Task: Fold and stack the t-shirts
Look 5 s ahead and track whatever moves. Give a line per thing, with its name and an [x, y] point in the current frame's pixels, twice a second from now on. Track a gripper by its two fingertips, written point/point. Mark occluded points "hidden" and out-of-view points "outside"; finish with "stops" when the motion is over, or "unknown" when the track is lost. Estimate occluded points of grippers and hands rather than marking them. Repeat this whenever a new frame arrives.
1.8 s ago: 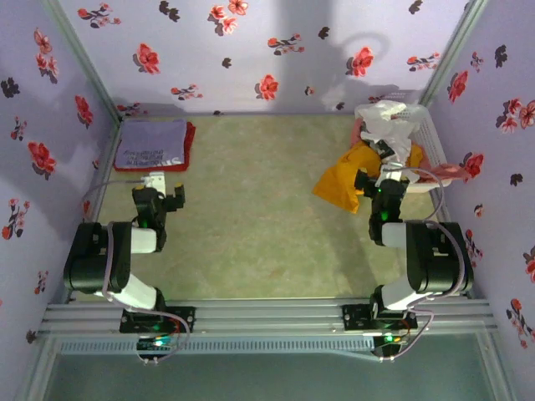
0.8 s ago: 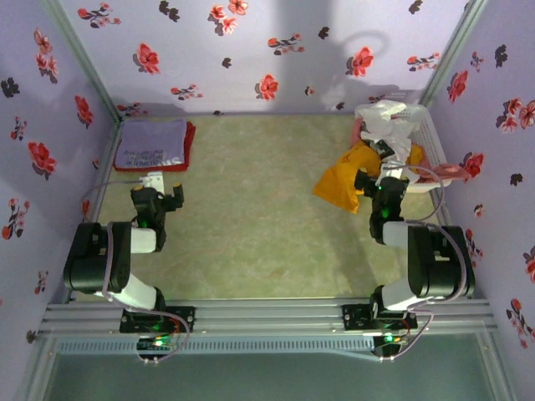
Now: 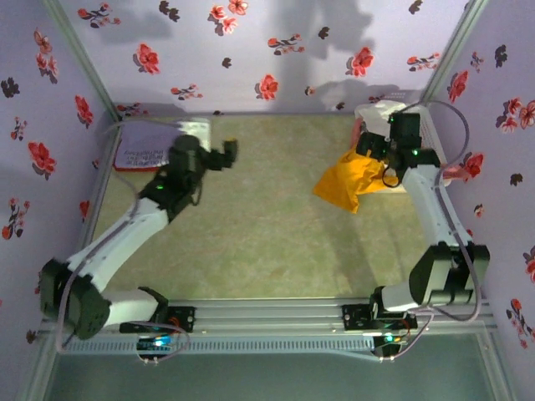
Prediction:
orange t-shirt: [364, 172] [364, 172] [363, 172] [369, 158] [275, 171] [248, 216] [248, 216] [248, 216] [248, 216] [239, 217] [227, 220]
robot's left gripper: [196, 137]/[229, 139] [283, 167]/[311, 175] [283, 172]/[311, 176] [259, 173]/[287, 171] [203, 184]/[229, 173] [183, 217]/[206, 204] [229, 243]/[248, 241] [220, 241]/[235, 239] [224, 235]/[232, 235] [195, 214]/[196, 214] [180, 218]/[181, 217]
robot's right gripper: [366, 145]/[396, 154] [357, 161]/[371, 165] [371, 157]/[371, 157] [368, 117]/[369, 117] [290, 118]/[290, 117] [258, 172]/[275, 170] [298, 187]/[316, 187] [303, 186]/[321, 187] [302, 186]/[321, 187] [301, 197]/[319, 199] [264, 228]/[277, 228]

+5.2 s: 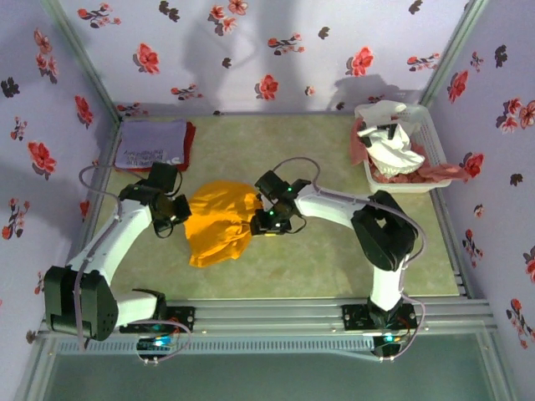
orange t-shirt: [222, 221] [243, 205] [264, 189] [265, 192] [252, 208] [246, 217] [250, 214] [255, 211] [255, 212] [255, 213] [248, 206]
robot's left gripper: [181, 218]/[182, 217] [181, 218]/[181, 217] [178, 195]/[178, 195] [164, 142]/[165, 142] [163, 194]/[164, 193] [164, 200]/[165, 199] [164, 201]/[165, 201] [146, 188]/[146, 188] [148, 190]/[149, 190] [148, 185]/[149, 185] [151, 189]/[151, 189]
robot's right gripper: [256, 233]/[266, 233] [246, 233]/[251, 233] [276, 195]/[276, 195] [341, 144]/[342, 144] [302, 208]/[312, 209] [298, 217]/[313, 219] [316, 234]/[316, 234] [351, 184]/[354, 184] [335, 205]/[350, 207] [317, 234]/[331, 236] [324, 238]/[325, 238]

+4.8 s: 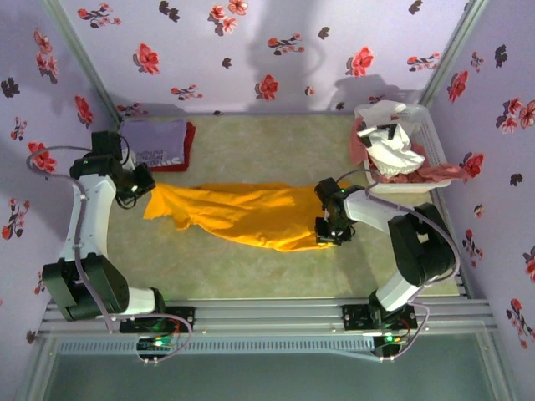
orange t-shirt: [255, 213] [234, 192] [230, 179] [242, 184] [249, 217] [256, 214] [258, 213] [258, 213] [254, 207] [251, 189] [250, 178]
robot's left gripper: [150, 188]/[151, 187] [136, 159]/[137, 158] [114, 114]/[114, 113] [126, 109]/[126, 108] [158, 196]/[158, 196] [162, 182]/[162, 182] [165, 181]/[165, 180] [166, 182]/[167, 181] [165, 182]/[165, 182] [128, 137]/[129, 137] [90, 115]/[90, 114]
robot's right gripper: [322, 242]/[327, 243] [337, 208]/[337, 208] [365, 155]/[366, 155] [360, 149]/[361, 149] [343, 226]/[343, 226] [323, 192]/[335, 193] [330, 241]/[341, 243] [326, 238]/[333, 239] [335, 228]/[335, 228] [368, 165]/[368, 165] [409, 136]/[410, 136]

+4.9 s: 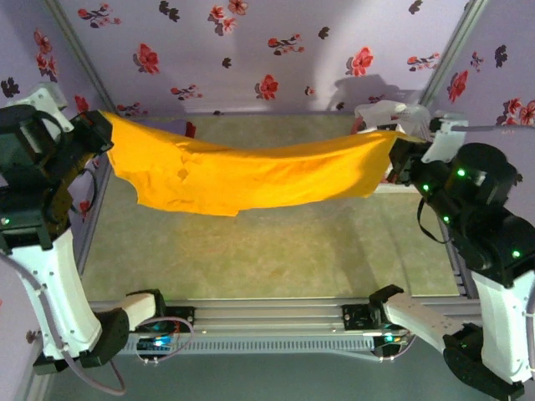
orange t-shirt: [249, 172] [251, 194] [253, 216] [251, 221] [249, 211] stops
robot's left gripper: [100, 117]/[101, 116] [70, 131]/[71, 130] [98, 144]/[99, 144] [163, 152]/[164, 151] [170, 124]/[187, 114] [147, 184]/[165, 173] [142, 220]/[158, 209] [142, 233]/[156, 223] [145, 242]/[158, 232] [157, 261]/[166, 253] [160, 267]/[166, 261]
robot's right gripper: [397, 138]/[397, 138] [436, 149]/[437, 149] [412, 150]/[413, 150] [343, 161]/[343, 161] [337, 137]/[354, 138] [349, 218]/[365, 223] [352, 255]/[362, 260] [351, 255]/[359, 260] [359, 252]/[359, 252] stops

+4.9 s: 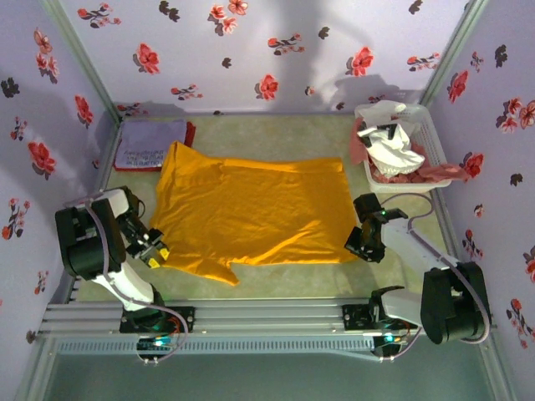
orange t-shirt: [250, 211] [250, 210] [249, 208] [249, 204] [249, 198] [249, 196] stops
robot's left gripper: [158, 265]/[165, 259] [159, 256]/[160, 256] [154, 233]/[155, 232] [163, 217]/[163, 217] [166, 206]/[166, 206] [168, 200]/[168, 200] [167, 203]/[171, 200] [161, 204]/[171, 195] [182, 229]/[193, 221] [195, 225]/[196, 224] [197, 203]/[198, 203]
robot's right gripper: [357, 254]/[358, 254] [356, 252]/[356, 253] [355, 243]/[355, 243] [355, 234]/[356, 234] [355, 221]/[356, 221] [355, 217]/[356, 218] [353, 213]/[360, 218] [354, 206]/[364, 213] [345, 222]/[356, 229] stops

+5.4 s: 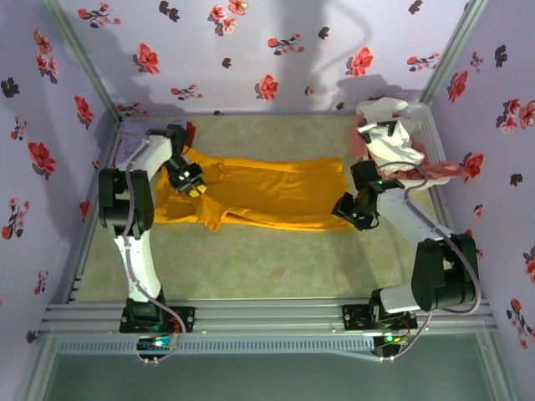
robot's left gripper: [199, 194]/[203, 192] [204, 188]/[205, 187] [201, 185]/[211, 178] [179, 215]/[187, 208] [172, 215]/[178, 207] [171, 216]/[177, 208] [172, 214]/[179, 207] [184, 209]/[190, 203] [201, 205]/[207, 200] [209, 200]/[214, 196] [207, 186]/[207, 186]
robot's right gripper: [337, 215]/[349, 223] [330, 212]/[343, 220] [316, 210]/[329, 217] [246, 201]/[259, 207] [211, 215]/[221, 221] [205, 213]/[212, 218] [211, 211]/[211, 211] [225, 192]/[225, 192] [230, 184]/[230, 184] [234, 185]/[234, 185] [231, 177]/[231, 177]

